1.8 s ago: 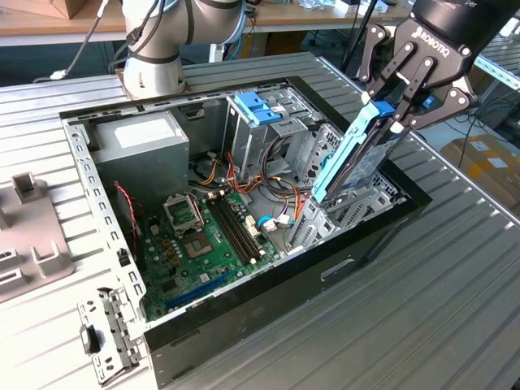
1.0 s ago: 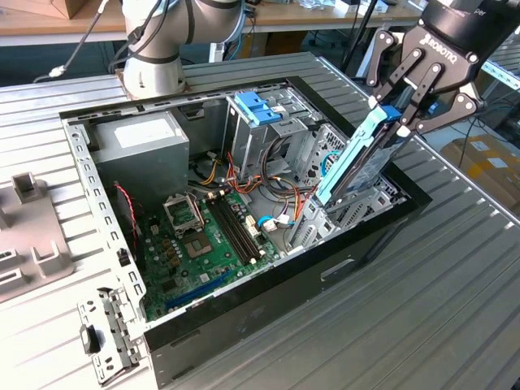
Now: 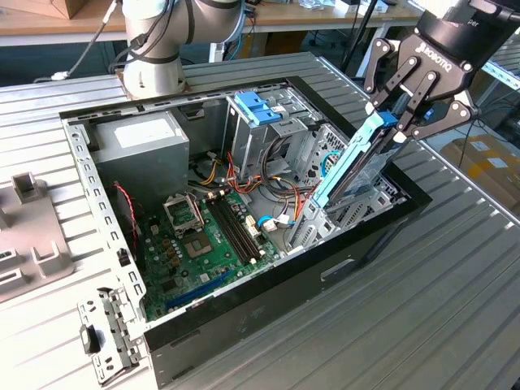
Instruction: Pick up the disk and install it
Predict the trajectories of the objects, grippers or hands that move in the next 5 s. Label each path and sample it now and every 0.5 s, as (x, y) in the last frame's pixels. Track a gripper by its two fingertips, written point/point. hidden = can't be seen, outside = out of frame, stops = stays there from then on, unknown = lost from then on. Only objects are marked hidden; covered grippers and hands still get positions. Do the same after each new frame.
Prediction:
hard disk in blue caddy: (367, 158) (365, 160) (364, 161) (362, 163) (362, 163) (358, 169) (341, 196) (334, 206) (331, 210) stops
gripper: (368, 133)/(383, 148) (366, 136)/(381, 151) (365, 138)/(379, 153) (364, 140)/(378, 154) (363, 141)/(377, 156) (363, 141)/(377, 156) (361, 139)/(380, 158) (360, 137)/(382, 159) (362, 139)/(379, 157) (369, 148)/(370, 149) (370, 149)/(370, 150)

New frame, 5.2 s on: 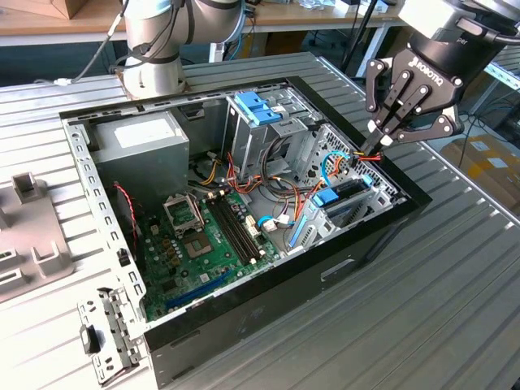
gripper: (370, 150)/(371, 150) (375, 151)/(376, 151) (376, 155)/(376, 155) (381, 157)/(381, 157) (385, 156)/(385, 156) (385, 156)/(386, 156) (390, 154)/(390, 155) stops

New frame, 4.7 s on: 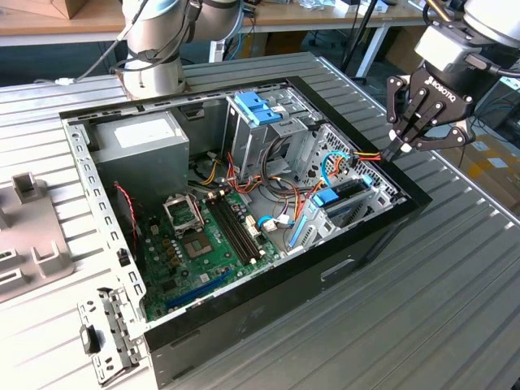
gripper: (391, 154)/(391, 154) (392, 154)/(392, 154) (392, 154)/(392, 154) (393, 152)/(393, 152) (394, 148)/(394, 149) (394, 149)/(394, 149) (393, 148)/(395, 149) (389, 144)/(399, 154) stops

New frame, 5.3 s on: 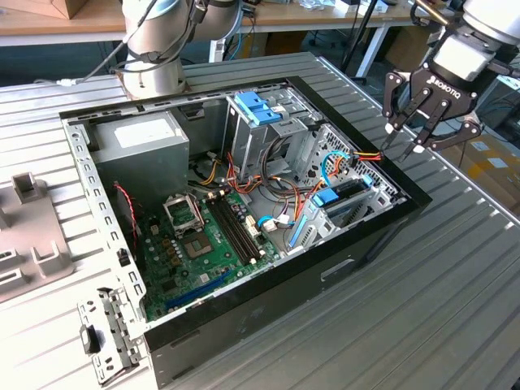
gripper: (387, 145)/(402, 156) (387, 146)/(403, 156) (388, 146)/(404, 156) (388, 147)/(404, 156) (388, 149)/(405, 156) (389, 150)/(406, 157) (390, 151)/(407, 157) (391, 152)/(408, 157) (389, 152)/(406, 157) (387, 154)/(403, 159) (383, 156)/(400, 162)

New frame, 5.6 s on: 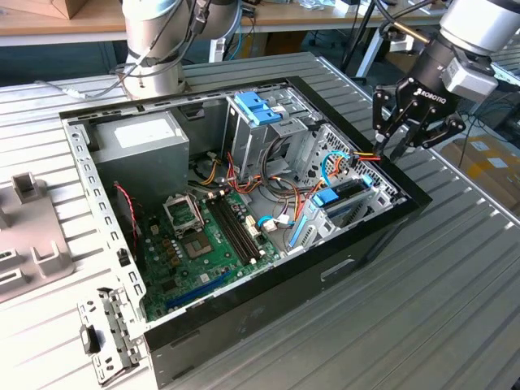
gripper: (378, 151)/(394, 157) (379, 151)/(394, 157) (378, 152)/(394, 158) (380, 153)/(395, 158) (380, 153)/(395, 158) (384, 155)/(391, 157) (386, 155)/(390, 156) (386, 155)/(390, 156) (386, 155)/(390, 156) (388, 152)/(392, 153) (389, 149)/(394, 150)

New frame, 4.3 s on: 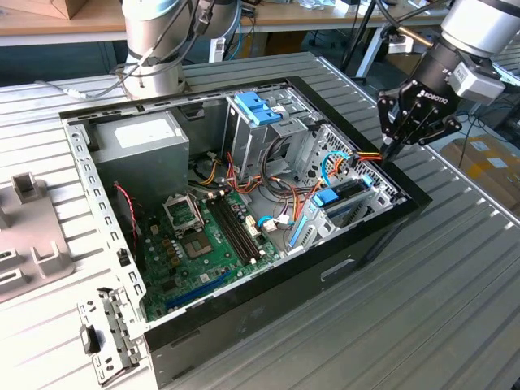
multicoloured power cable: (361, 159) (362, 157) (363, 156) (363, 154) (362, 154) (358, 154) (347, 158) (343, 159) (339, 161) (335, 163) (332, 165)
blue data cable: (334, 166) (334, 166) (334, 166) (334, 166) (334, 166) (334, 166) (330, 167) (327, 168) (325, 169) stops
gripper: (387, 153)/(391, 154) (389, 149)/(393, 151) (390, 148)/(394, 149) (390, 146)/(395, 148) (389, 145)/(393, 146) (384, 146)/(388, 147) (373, 150)/(377, 152) (368, 152)/(373, 153) (365, 154)/(369, 155) (360, 157)/(364, 159) (356, 159)/(360, 161)

